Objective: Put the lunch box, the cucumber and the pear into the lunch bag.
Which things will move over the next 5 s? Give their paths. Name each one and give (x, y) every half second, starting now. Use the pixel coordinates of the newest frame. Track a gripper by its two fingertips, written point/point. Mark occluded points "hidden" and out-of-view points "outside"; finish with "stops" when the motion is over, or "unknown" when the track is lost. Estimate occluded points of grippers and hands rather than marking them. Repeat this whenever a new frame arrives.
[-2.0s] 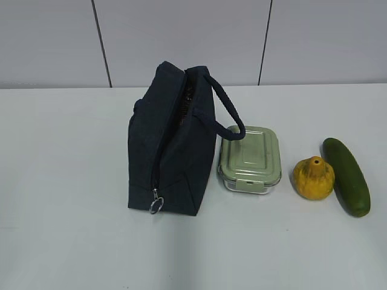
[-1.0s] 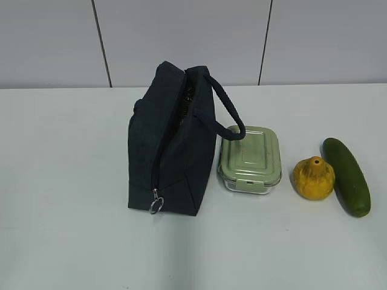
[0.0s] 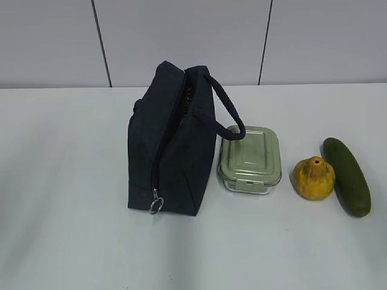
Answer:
green cucumber: (347, 176) (347, 176) (347, 176) (347, 176) (347, 176) (347, 176) (347, 176) (348, 176) (352, 176) (366, 154) (374, 125)
robot's left gripper: outside outside/(3, 88) (24, 91)/(45, 93) (71, 98)/(95, 102) (93, 78)/(116, 80) (96, 88)/(115, 92) (96, 92)/(118, 97) (97, 92)/(119, 97) (97, 90)/(120, 95) (110, 88)/(132, 92) (132, 120)/(148, 124)
robot's right gripper: outside outside (361, 160)/outside (366, 152)/outside (355, 150)/outside (347, 158)/(381, 159) (336, 158)/(368, 158) (325, 151)/(355, 151) (331, 163)/(349, 163) (349, 140)/(368, 138) (360, 106)/(380, 104)

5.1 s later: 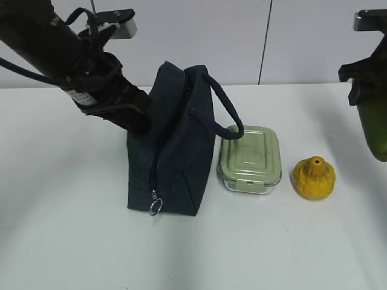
dark blue lunch bag: (173, 141) (175, 138) (177, 135) (179, 135) (179, 135) (180, 135) (180, 135) (174, 134) (170, 135) stops
green cucumber: (376, 118) (295, 90) (220, 64) (197, 71) (192, 93) (191, 123) (184, 145) (172, 143) (168, 141) stops
robot's left gripper: (137, 127)/(146, 129) (143, 126)/(143, 126) (151, 120)/(151, 120) (152, 119)/(153, 119) (153, 118)/(153, 118) (153, 117)/(153, 117) (151, 115)/(152, 115) (143, 114)/(143, 114) (136, 115)/(137, 115) stops
robot's right gripper: (357, 102)/(378, 101) (300, 70)/(318, 73) (204, 35)/(222, 41) (183, 28)/(201, 37) (180, 67)/(197, 72) (186, 99)/(203, 100) (180, 91)/(205, 92) (216, 66)/(243, 66) (299, 108)/(327, 100) (312, 162)/(339, 153) (301, 157)/(326, 149)

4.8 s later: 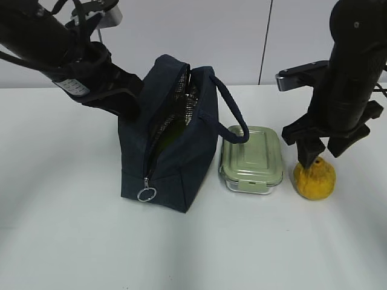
yellow pear: (314, 179) (314, 179) (309, 162) (293, 111) (219, 83) (179, 105) hidden hidden hidden hidden hidden
robot's right gripper: (304, 163)/(330, 154) (301, 165)/(325, 156) (314, 172)/(324, 167) (310, 115)/(320, 112) (217, 62)/(227, 59) (178, 98)/(188, 94) (179, 115)/(199, 106) (213, 86)/(238, 79) (292, 116)/(311, 128) (288, 137)/(301, 156) (283, 136)/(295, 152)

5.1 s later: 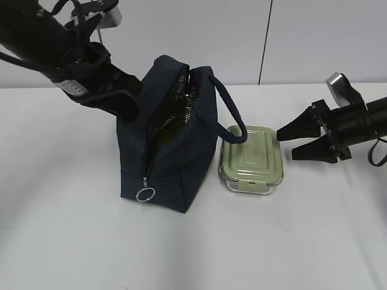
dark blue lunch bag: (169, 135) (169, 135) (169, 135) (169, 135) (169, 135) (169, 135) (169, 135) (171, 135) (176, 135) stops
lunch box with green lid: (252, 159) (250, 159) (250, 160) (253, 159) (293, 139) (293, 101) (251, 60) (207, 62) (202, 89) (202, 109) (190, 115)
robot's right gripper: (279, 138)/(292, 154) (261, 143)/(275, 158) (261, 154)/(272, 165) (267, 156)/(275, 164) (305, 135)/(314, 142) (313, 102)/(322, 110) (276, 61)/(284, 72) (207, 38)/(219, 49) (216, 81)/(232, 86) (207, 104)/(225, 103) (195, 100)/(213, 98)

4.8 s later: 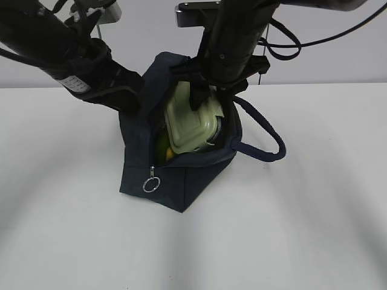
dark blue lunch bag: (179, 134) (171, 134) (168, 135) stops
lunch box with green lid: (194, 116) (182, 115) (174, 126) (174, 129) stops
robot's left gripper: (136, 110)/(136, 110) (135, 110)/(135, 110) (135, 110)/(135, 110) (135, 110)/(135, 110) (125, 103)/(145, 106) (91, 101)/(114, 108) (57, 115)/(79, 125) (69, 143)/(88, 156) (71, 153)/(87, 164) (75, 182)/(88, 192) (59, 197)/(71, 211)
robot's right gripper: (200, 102)/(218, 99) (187, 100)/(205, 97) (165, 81)/(192, 78) (174, 43)/(202, 39) (183, 35)/(211, 30) (196, 40)/(222, 34) (243, 133)/(268, 124) (196, 169)/(219, 150) (156, 172)/(175, 152) (152, 227)/(166, 207) (149, 221)/(165, 204)

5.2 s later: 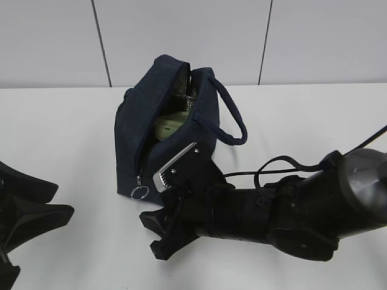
robot's left gripper: (56, 199)/(67, 214) (52, 201)/(62, 217) (51, 202)/(62, 217) (52, 202)/(61, 217) (52, 203)/(61, 218) (52, 203)/(61, 218) (52, 203)/(61, 218) (52, 203)/(61, 218) (52, 203)/(61, 218) (52, 203)/(61, 217) (52, 193)/(62, 208)
robot's right gripper: (146, 215)/(163, 198) (135, 216)/(152, 199) (136, 210)/(154, 194) (130, 197)/(149, 182) (132, 204)/(150, 189) (128, 204)/(146, 188) (134, 207)/(152, 191) (134, 203)/(152, 187) (137, 199)/(148, 189) (144, 193)/(144, 193) (152, 184)/(152, 184)

